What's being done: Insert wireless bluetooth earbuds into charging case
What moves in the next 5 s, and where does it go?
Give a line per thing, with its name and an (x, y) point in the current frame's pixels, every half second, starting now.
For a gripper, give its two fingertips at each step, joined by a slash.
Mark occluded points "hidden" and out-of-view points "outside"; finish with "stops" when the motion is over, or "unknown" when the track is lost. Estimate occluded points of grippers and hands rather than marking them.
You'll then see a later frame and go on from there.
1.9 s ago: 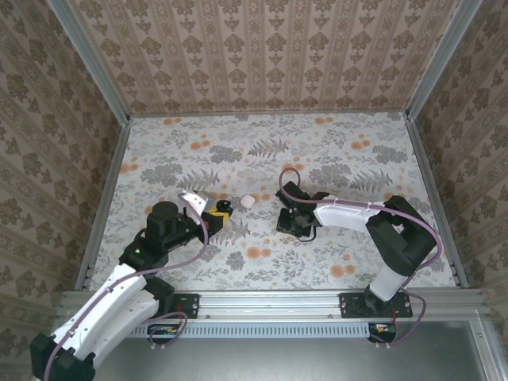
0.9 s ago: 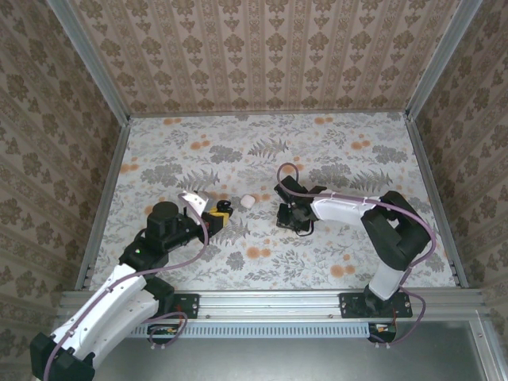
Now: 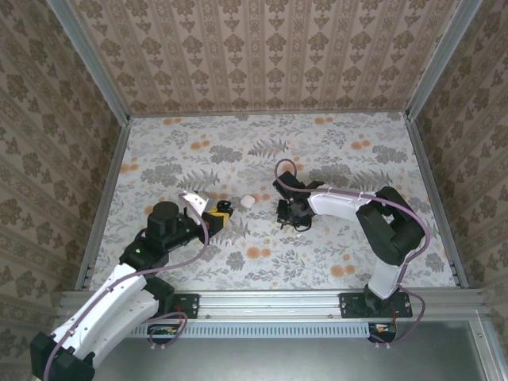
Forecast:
black charging case: (225, 208) (225, 208) (226, 208) (229, 209) (244, 206) (261, 197) (265, 194) (266, 193) (264, 190) stops
robot's left gripper: (224, 212)/(226, 214) (224, 212)/(226, 214) (224, 213)/(226, 214) (228, 214)/(230, 215) (242, 208)/(243, 210) (262, 198)/(263, 200) (266, 196)/(268, 199) (267, 195)/(268, 197) (264, 193)/(265, 195) stops
robot's right gripper: (282, 216)/(287, 218) (281, 217)/(288, 219) (282, 219)/(286, 220) (288, 215)/(289, 216) (290, 189)/(291, 189) (276, 180)/(277, 180) (269, 181)/(270, 181) (267, 180)/(268, 180) (275, 174)/(276, 174) (264, 178)/(264, 177) (265, 179)/(265, 179)

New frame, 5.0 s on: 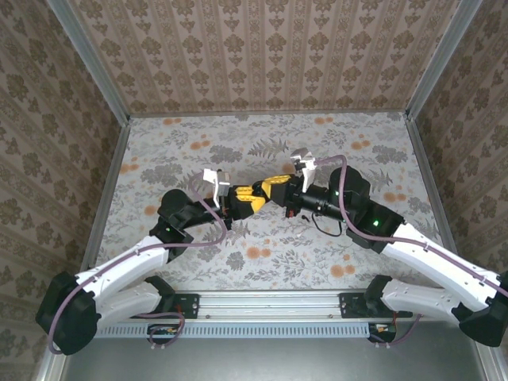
black charging case: (261, 190) (262, 190) (263, 189) (264, 189) (264, 188) (264, 188) (257, 195) (258, 202) (262, 206) stops
robot's left gripper: (262, 194)/(263, 196) (264, 192)/(264, 194) (265, 192)/(265, 194) (265, 192)/(265, 194) (265, 191)/(265, 193) (265, 190)/(265, 193) (254, 196)/(255, 199) (259, 206)/(260, 208) (262, 210)/(264, 211) stops
robot's right gripper: (265, 179)/(265, 179) (268, 177)/(269, 177) (270, 177)/(270, 176) (270, 180)/(270, 180) (266, 187)/(275, 178) (281, 170)/(293, 164) (291, 188)/(305, 187) (294, 204)/(304, 203) (298, 211)/(307, 210) (301, 214)/(307, 213) (304, 213)/(307, 213)

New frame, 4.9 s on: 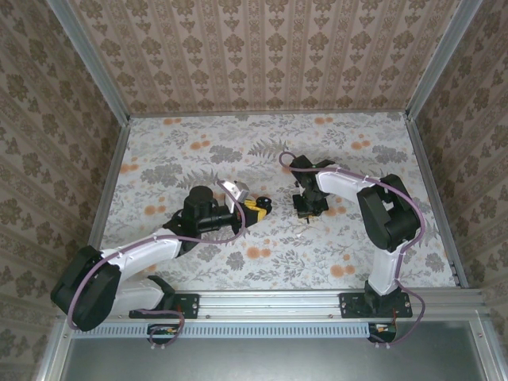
black charging case: (264, 206) (270, 199) (277, 195) (271, 194) (272, 192) (281, 193) stops
black earbud: (307, 220) (310, 211) (305, 206) hidden hidden hidden hidden hidden hidden hidden hidden
robot's left gripper: (263, 208)/(265, 210) (270, 202)/(271, 203) (278, 199)/(279, 201) (271, 196)/(273, 198) (270, 194)/(272, 196) (281, 196)/(282, 198) (284, 193)/(286, 195) (286, 192)/(288, 195) (285, 192)/(286, 195) stops
robot's right gripper: (304, 213)/(307, 213) (307, 203)/(309, 203) (305, 195)/(306, 195) (301, 186)/(303, 186) (298, 176)/(299, 176) (285, 174)/(285, 174) (285, 176)/(285, 176) (283, 177)/(283, 177) (283, 178)/(283, 178) (282, 180)/(282, 180) (282, 183)/(282, 183)

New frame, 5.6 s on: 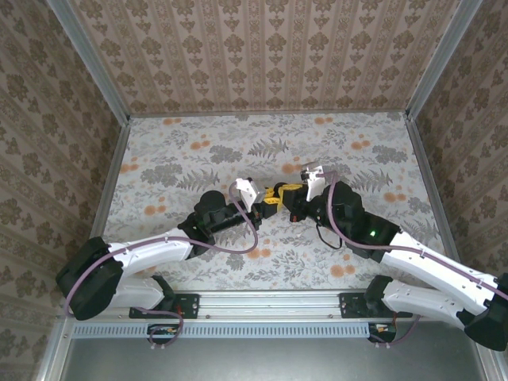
black charging case: (281, 191) (280, 191) (281, 193) (281, 193) (279, 192) (279, 189) (279, 188) (279, 188) (278, 184) (277, 180) (276, 179)
robot's left gripper: (281, 194)/(283, 196) (281, 193)/(282, 196) (281, 195)/(282, 198) (280, 195)/(282, 198) (280, 194)/(281, 196) (279, 191)/(281, 193) (280, 190)/(281, 192) (281, 190)/(282, 192) (279, 186)/(281, 188) stops
robot's right gripper: (281, 185)/(282, 185) (281, 185)/(281, 185) (282, 187)/(282, 187) (282, 189)/(283, 188) (279, 189)/(283, 188) (277, 188)/(284, 187) (275, 183)/(284, 182) (274, 179)/(284, 178) (279, 175)/(289, 174) (293, 173)/(299, 174) (281, 181)/(285, 181)

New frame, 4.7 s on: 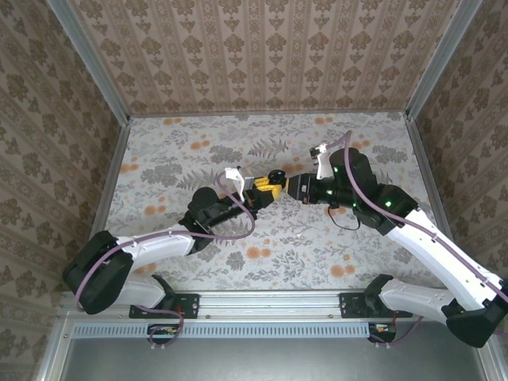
black charging case: (276, 179) (276, 180) (277, 180) (278, 182) (278, 184) (282, 188) (286, 192) (278, 187) (239, 177) (193, 203) (191, 206)
robot's left gripper: (278, 182)/(279, 184) (279, 183)/(280, 185) (279, 184)/(280, 186) (280, 185)/(281, 187) (280, 185)/(281, 187) (282, 191)/(283, 194) (286, 193)/(286, 195) (284, 189)/(285, 191) (230, 173)/(232, 174) (185, 206)/(187, 204) (186, 208)/(194, 202)
robot's right gripper: (286, 179)/(291, 180) (281, 181)/(284, 181) (278, 182)/(280, 182) (271, 184)/(273, 184) (279, 175)/(282, 174) (284, 170)/(293, 169) (277, 175)/(284, 177) (282, 176)/(288, 175) (288, 186)/(297, 187) (278, 207)/(289, 208) (254, 206)/(269, 202)

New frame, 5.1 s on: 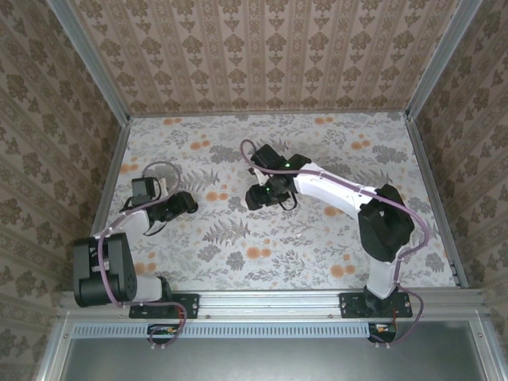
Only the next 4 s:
white charging case: (248, 202) (248, 202) (248, 202) (254, 203) (261, 195) (264, 181) (268, 181) stops
robot's left gripper: (183, 207)/(193, 201) (178, 202)/(191, 195) (183, 204)/(196, 197) (184, 203)/(197, 197) (206, 188)/(219, 189) (248, 186)/(262, 196) (264, 176)/(276, 185) (268, 177)/(276, 183) (269, 175)/(277, 181)
robot's right gripper: (251, 201)/(265, 197) (238, 199)/(253, 190) (241, 204)/(255, 193) (242, 201)/(251, 194) (257, 186)/(267, 187) (259, 171)/(268, 176) (263, 168)/(271, 173) (264, 167)/(272, 173) (263, 171)/(270, 177)

